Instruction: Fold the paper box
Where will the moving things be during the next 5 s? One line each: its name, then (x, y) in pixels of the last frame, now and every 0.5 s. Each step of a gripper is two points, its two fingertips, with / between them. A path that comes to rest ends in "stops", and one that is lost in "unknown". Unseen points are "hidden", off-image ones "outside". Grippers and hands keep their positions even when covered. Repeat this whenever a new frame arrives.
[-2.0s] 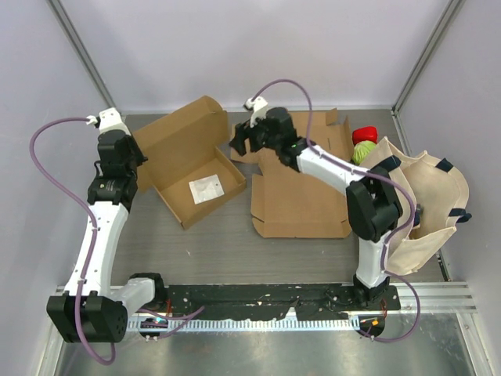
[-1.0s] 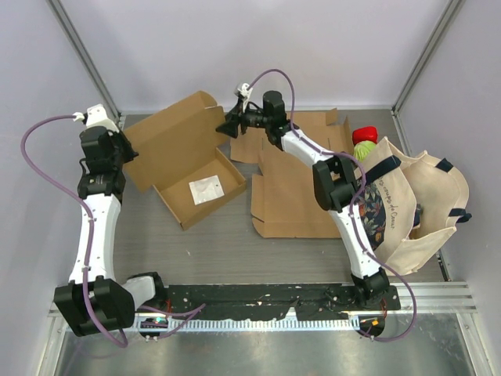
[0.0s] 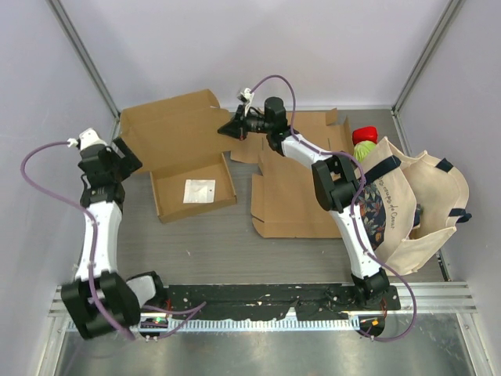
brown cardboard box: (182, 154) (182, 154) (186, 147) (184, 157) (189, 166) (190, 170) (190, 163) (188, 154) (186, 154) stops
small white packet: (199, 191) (199, 191) (202, 186) (200, 197) (201, 201) (203, 205) (206, 196) (209, 186) (207, 187) (205, 188) (205, 191)
robot's left gripper: (111, 171)/(133, 156) (123, 153)/(141, 145) (144, 143)/(145, 143) (146, 152)/(146, 152) (154, 158)/(154, 157) (152, 162)/(153, 162) (148, 163)/(148, 163) (147, 164)/(147, 164) (147, 163)/(147, 163) (142, 167)/(149, 162) (111, 165)/(128, 152)
robot's right gripper: (218, 132)/(218, 131) (219, 132)/(219, 131) (221, 126)/(221, 125) (223, 135)/(224, 135) (233, 148)/(234, 148) (230, 153)/(233, 153) (224, 166)/(243, 156) (235, 128)/(246, 114) (224, 124)/(229, 116) (214, 117)/(214, 116) (216, 119)/(216, 119)

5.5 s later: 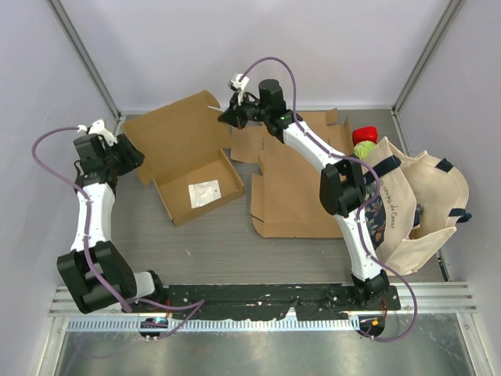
brown cardboard box: (185, 156) (184, 156) (185, 151) (193, 166) (198, 175) (196, 176) (196, 176) (196, 177) (197, 180) (201, 186) (203, 189)
robot's left gripper: (130, 161)/(143, 155) (134, 150)/(136, 149) (143, 143)/(143, 143) (152, 157)/(152, 157) (151, 169)/(151, 169) (150, 169)/(150, 169) (150, 169)/(151, 168) (150, 169)/(150, 169) (141, 183)/(158, 172) (153, 147)/(167, 142) (193, 202)/(204, 197)
robot's right gripper: (218, 120)/(218, 119) (218, 120)/(218, 120) (216, 118)/(217, 117) (230, 137)/(231, 137) (232, 166)/(248, 162) (231, 149)/(252, 147) (204, 146)/(219, 161) (203, 131)/(215, 150) (201, 141)/(207, 150) (214, 178)/(230, 188) (236, 179)/(251, 176)

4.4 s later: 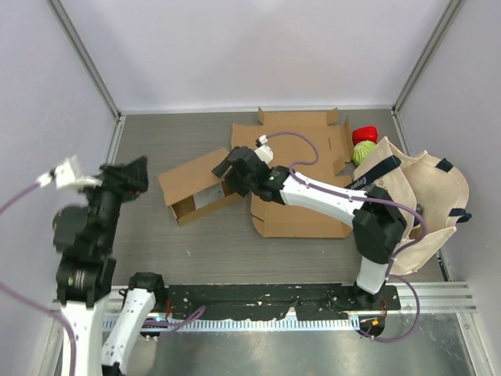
robot's left gripper: (129, 161)/(147, 154) (194, 199)/(204, 194) (192, 200)/(200, 195) (186, 216)/(193, 211) (155, 204)/(172, 189) (163, 220)/(175, 200) (172, 219)/(181, 198) (175, 218)/(183, 198) (175, 221)/(183, 202) (162, 208)/(172, 187) (174, 196)/(182, 178)
robot's right gripper: (214, 172)/(229, 184) (237, 186)/(252, 185) (230, 189)/(234, 187) (238, 190)/(241, 188) (237, 180)/(247, 177) (240, 177)/(245, 177) (242, 174)/(245, 174) (242, 170)/(246, 171) (240, 171)/(245, 172) (243, 169)/(245, 169) (246, 166)/(247, 166)

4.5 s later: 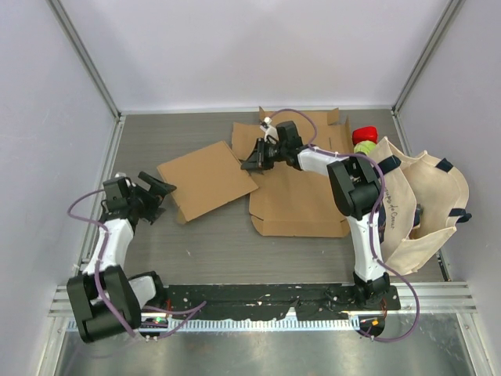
brown cardboard box: (207, 182) (203, 181) (198, 181) (200, 185) (219, 192) (213, 178) (210, 177) (206, 174) (199, 168) stops
robot's left gripper: (164, 208)/(174, 187) (177, 196)/(185, 178) (179, 194)/(182, 179) (176, 205)/(177, 186) (195, 214)/(189, 195) (189, 205)/(184, 187) (186, 203)/(180, 185) (184, 203)/(175, 177) (146, 197)/(145, 170) (132, 168)/(151, 149) (141, 165)/(153, 158)
robot's right gripper: (244, 169)/(245, 169) (246, 166)/(246, 166) (239, 166)/(249, 168) (226, 177)/(241, 156) (265, 164)/(285, 155) (252, 159)/(267, 147) (241, 158)/(250, 150) (235, 149)/(240, 147) (232, 143)/(237, 142) (228, 146)/(234, 145) (228, 146)/(234, 145)

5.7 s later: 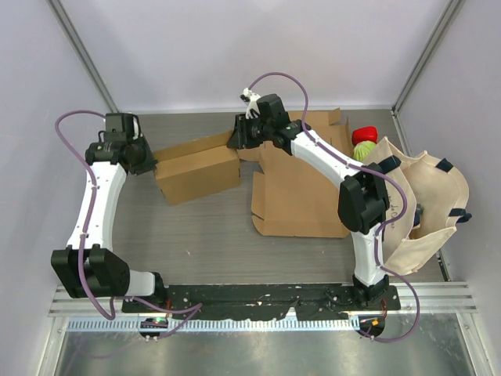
robot's right gripper: (228, 146)/(234, 145) (227, 147)/(233, 146) (226, 147)/(232, 146) (235, 149)/(247, 144) (233, 147)/(241, 142) (225, 137)/(225, 137) (241, 152)/(248, 148) (235, 142)/(243, 136) (240, 148)/(249, 141) (236, 144)/(245, 137) (234, 143)/(235, 143)

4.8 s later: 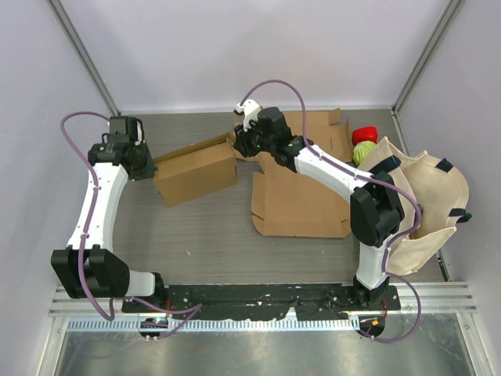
robot's right gripper: (234, 147)/(240, 143) (229, 137)/(230, 137) (230, 145)/(230, 145) (230, 147)/(230, 147) (234, 155)/(234, 155) (233, 153)/(233, 153) (230, 160)/(249, 159) (225, 127)/(239, 136) (224, 138)/(233, 142) (228, 142)/(234, 144) (227, 145)/(243, 143)

